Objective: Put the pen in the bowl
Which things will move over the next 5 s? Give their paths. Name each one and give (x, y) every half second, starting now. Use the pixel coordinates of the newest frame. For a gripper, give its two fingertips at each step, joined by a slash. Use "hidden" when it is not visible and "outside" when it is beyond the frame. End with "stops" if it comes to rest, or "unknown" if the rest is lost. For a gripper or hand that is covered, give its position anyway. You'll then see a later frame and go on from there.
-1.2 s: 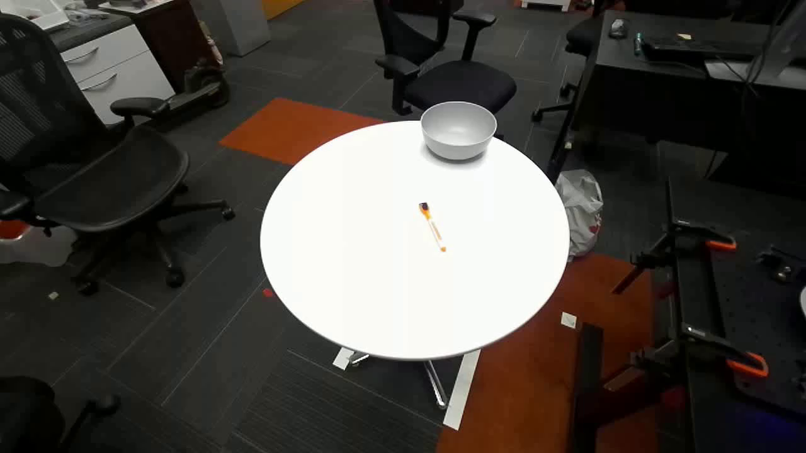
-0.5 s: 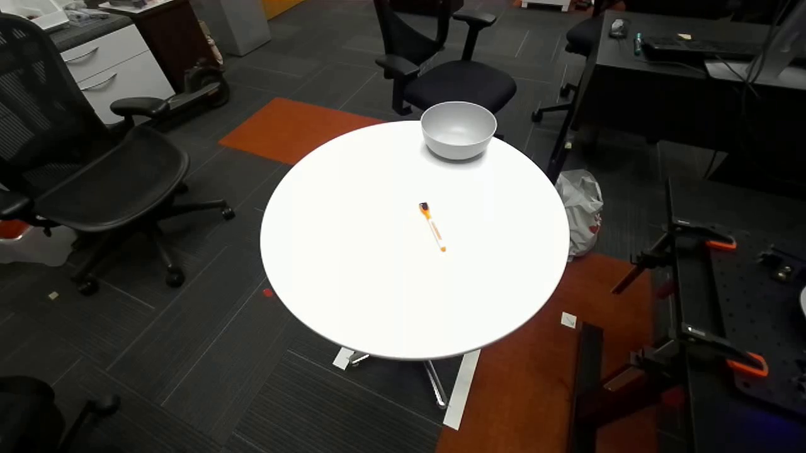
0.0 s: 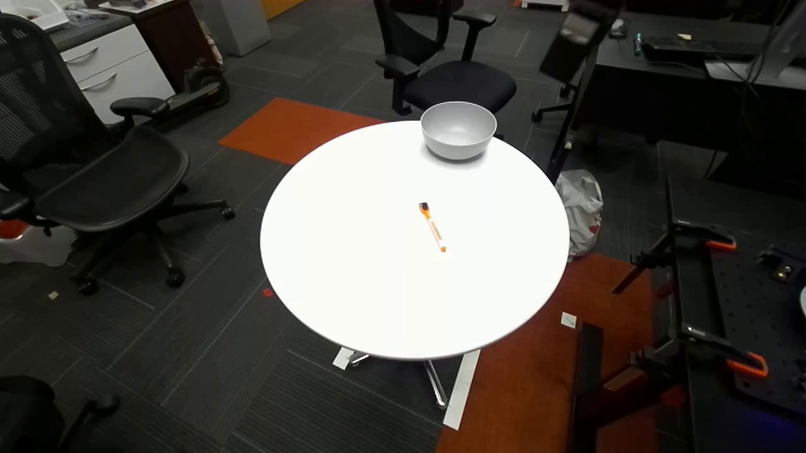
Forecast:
orange and white marker pen: (432, 226) (432, 226) (432, 226) (432, 226) (432, 226) (432, 226) (432, 226) (427, 226) (424, 209) (449, 156) (471, 119)
gripper: (581, 37)/(552, 71) (484, 150)/(436, 174) (462, 182)/(411, 194) (449, 199)/(401, 208) (446, 217)/(400, 226) (443, 222)/(398, 230) (444, 231)/(404, 238) (431, 234)/(418, 236) (425, 224)/(419, 225) (446, 163)/(439, 163) (478, 114)/(472, 114)

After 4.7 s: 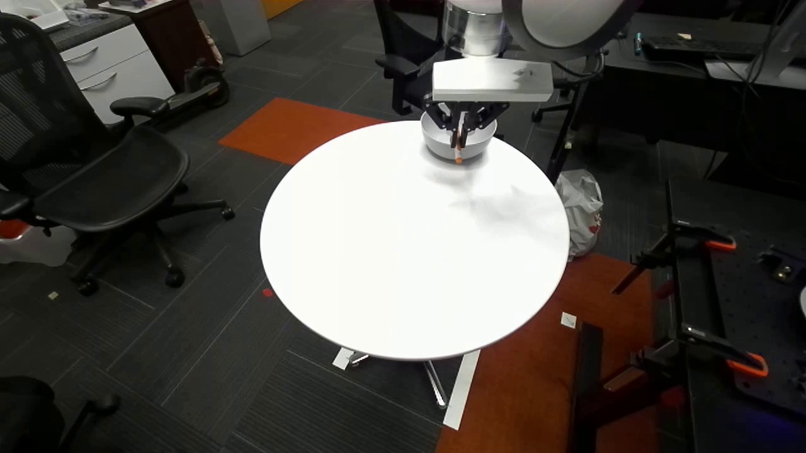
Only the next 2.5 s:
orange and white marker pen: (461, 136) (475, 110) (490, 84) (468, 87) (454, 105) (453, 133)
gripper: (459, 144)/(453, 144) (486, 105)/(480, 105) (490, 91)/(484, 91) (467, 88)/(462, 87) (453, 104)/(448, 103) (459, 106)/(438, 102)

